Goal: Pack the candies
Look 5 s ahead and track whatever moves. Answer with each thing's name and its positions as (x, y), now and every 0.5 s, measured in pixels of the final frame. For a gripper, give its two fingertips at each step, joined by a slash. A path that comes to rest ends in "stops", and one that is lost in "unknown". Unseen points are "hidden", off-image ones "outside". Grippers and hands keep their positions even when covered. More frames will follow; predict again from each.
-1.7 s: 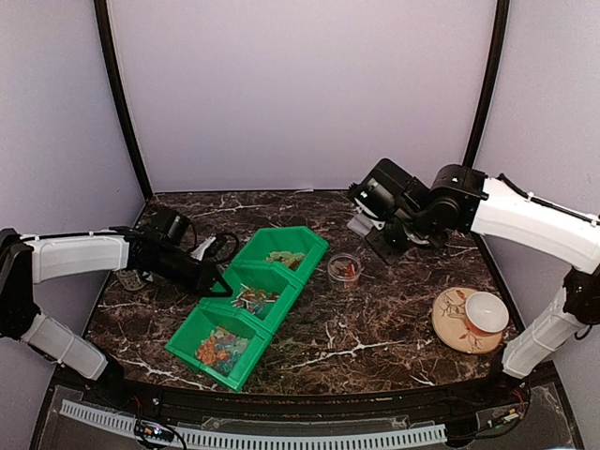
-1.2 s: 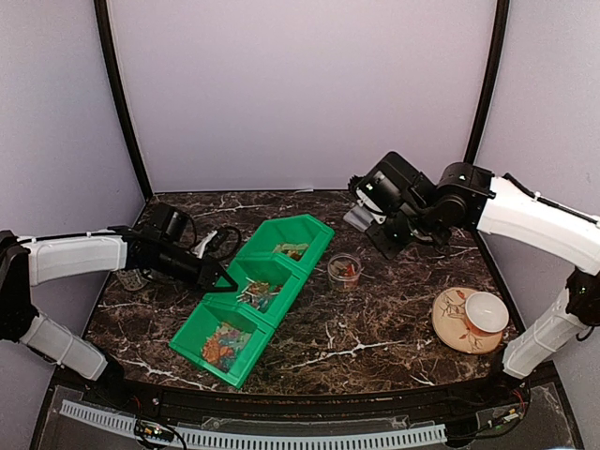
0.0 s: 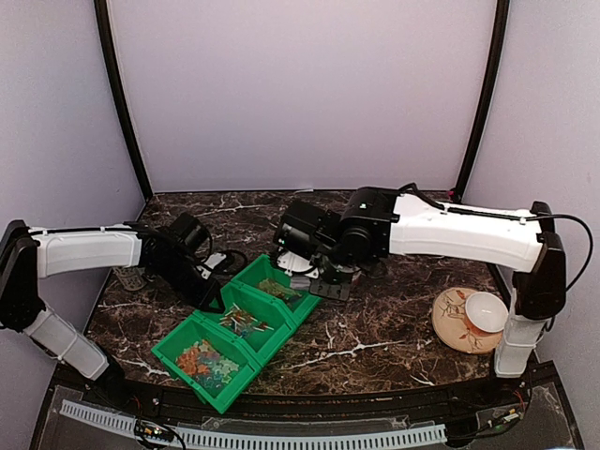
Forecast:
green three-compartment candy bin: (239, 327) (236, 330) (232, 332) (228, 327) (227, 322) (226, 318) (226, 317) (228, 320) (230, 319) stops
metal scoop: (304, 280) (294, 289) (286, 296) (288, 296) (280, 291) (272, 282) (268, 279) (266, 282) (271, 280) (279, 270) (286, 262)
robot's left gripper: (221, 310)/(223, 311) (220, 308)/(223, 309) (216, 307)/(218, 308) (211, 304)/(213, 306) (210, 296)/(213, 298) (209, 293)/(212, 294) (210, 297)/(212, 298) (212, 300)/(214, 301) (216, 300)/(218, 301) stops
robot's right gripper: (325, 280)/(326, 277) (316, 294)/(317, 292) (305, 297)/(306, 295) (306, 298)/(306, 296) (294, 294)/(295, 292) (281, 287)/(282, 285) (283, 291)/(283, 290) (276, 296)/(277, 294) (285, 296)/(286, 294) (294, 285)/(296, 284) (302, 279)/(303, 277)

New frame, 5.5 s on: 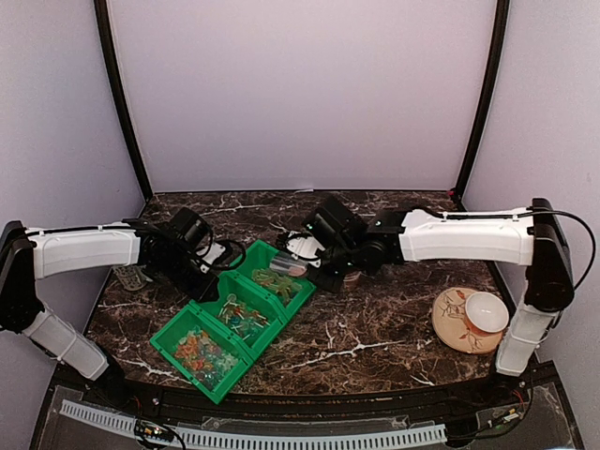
green three-compartment candy bin: (232, 318) (231, 314) (231, 313) (238, 312) (245, 307) (245, 309) (237, 323) (238, 331) (232, 334) (230, 332) (228, 329)
metal scoop: (293, 266) (293, 278) (295, 279) (295, 256) (289, 236) (286, 246) (287, 273) (285, 287) (278, 294) (273, 290) (268, 287)
robot's left gripper: (215, 297)/(217, 298) (211, 292)/(213, 294) (216, 289)/(218, 290) (213, 295)/(215, 296) (228, 303)/(230, 302) (230, 303)/(232, 302) (220, 310)/(222, 310) (220, 310)/(222, 310) (214, 310)/(217, 311) stops
robot's right gripper: (312, 273)/(314, 271) (307, 293)/(308, 290) (319, 283)/(319, 281) (317, 257)/(318, 255) (310, 239)/(311, 237) (309, 252)/(310, 249) (309, 273)/(310, 271) (304, 288)/(305, 286) (290, 298)/(290, 296) (282, 298)/(283, 296) (279, 300)/(280, 298)

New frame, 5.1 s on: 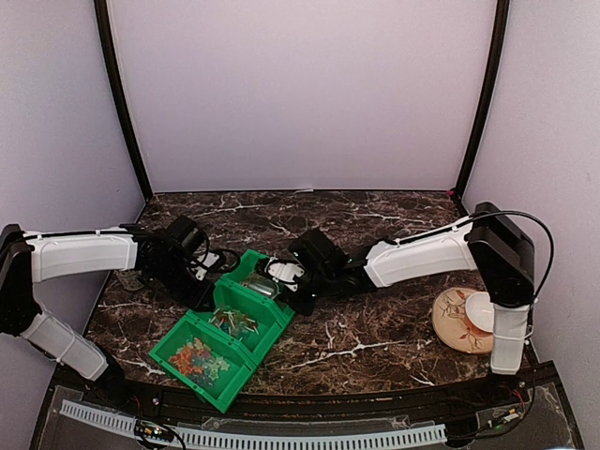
green three-compartment candy bin: (228, 328) (228, 328) (232, 326) (234, 322) (232, 317) (229, 311) (227, 308) stops
metal scoop: (267, 286) (269, 287) (271, 280) (287, 264) (318, 258) (348, 252) (363, 256) (362, 271) (359, 272) (358, 269) (357, 263)
robot's left gripper: (211, 308)/(214, 309) (215, 308)/(217, 309) (217, 306)/(219, 307) (217, 304)/(219, 305) (213, 300)/(215, 301) (207, 295)/(209, 295) stops
robot's right gripper: (279, 300)/(280, 298) (282, 301)/(283, 299) (286, 294)/(287, 292) (303, 276)/(304, 274) (331, 253)/(333, 252) (371, 260)/(373, 259) (381, 275)/(382, 273) (379, 282)/(381, 281) (379, 282)/(381, 280) (381, 278)/(382, 276) (383, 271)/(384, 269)

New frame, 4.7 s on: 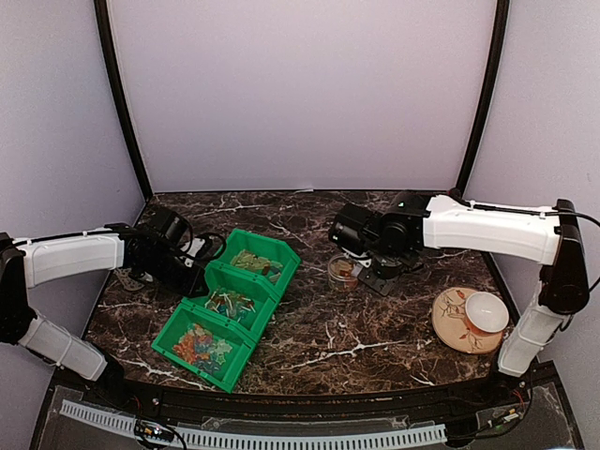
green three-compartment candy bin: (227, 306) (226, 306) (224, 297) (238, 263) (237, 244) (231, 237) (231, 235) stops
metal scoop: (357, 267) (356, 261) (368, 250) (370, 245) (373, 244) (378, 242) (384, 237) (396, 233) stops
robot's left gripper: (205, 292)/(207, 292) (204, 291)/(206, 292) (200, 287)/(203, 287) (217, 247)/(219, 247) (214, 235)/(217, 235) (212, 229)/(214, 229) (201, 223)/(214, 222) (193, 219)/(221, 219) (185, 245)/(215, 249) (176, 253)/(207, 261) (154, 248)/(185, 255)
robot's right gripper: (383, 276)/(384, 274) (383, 268)/(384, 266) (389, 261)/(390, 259) (391, 260)/(393, 259) (391, 261)/(393, 260) (393, 264)/(395, 262) (397, 250)/(399, 249) stops

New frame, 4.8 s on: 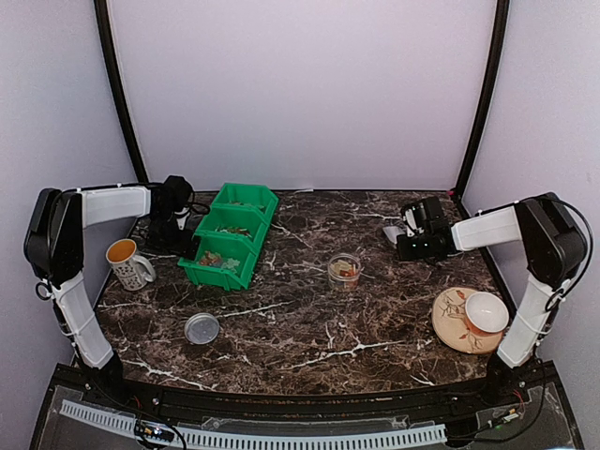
green three-compartment candy bin: (231, 235) (224, 229) (218, 223) stops
clear plastic jar: (344, 271) (344, 271) (344, 271) (344, 271) (344, 271) (344, 271) (339, 277) (328, 291) (317, 303) stops
robot's left gripper: (161, 250)/(192, 258) (151, 235)/(181, 241) (151, 224)/(180, 231) (146, 208)/(176, 214) (171, 205)/(205, 211) (180, 258)/(214, 265) (177, 277)/(211, 281) (176, 283)/(210, 286) (182, 294)/(211, 298) (198, 321)/(224, 336) (208, 337)/(217, 344)
robot's right gripper: (402, 248)/(403, 248) (399, 250)/(403, 249) (398, 255)/(405, 255) (399, 248)/(409, 248) (383, 237)/(405, 234) (356, 237)/(384, 237) (331, 253)/(354, 255) (320, 280)/(337, 279) (316, 291)/(333, 282) (342, 258)/(368, 247) (348, 260)/(374, 248)

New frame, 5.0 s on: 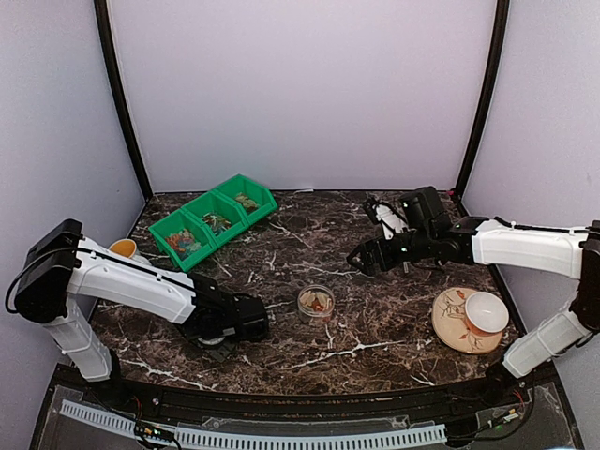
round metal lid: (202, 329) (196, 332) (201, 331) (232, 323) (256, 327) (270, 336) (278, 344) (279, 350) (280, 353) (282, 355) (281, 348)
robot's left gripper: (207, 337)/(217, 344) (209, 339)/(210, 340) (215, 340)/(215, 340) (242, 327)/(242, 327) (260, 334)/(260, 334) (274, 340)/(274, 340) (275, 350)/(275, 350) (276, 353)/(276, 353) (278, 355)/(278, 355) (277, 352)/(279, 357) (256, 304)/(268, 321)
robot's right gripper: (348, 260)/(374, 248) (348, 260)/(374, 248) (347, 262)/(370, 247) (343, 279)/(356, 246) (332, 331)/(324, 279) (312, 344)/(300, 303) (297, 343)/(287, 321) (295, 354)/(287, 338) (293, 354)/(287, 345) (293, 355)/(290, 349) (292, 347)/(290, 342)

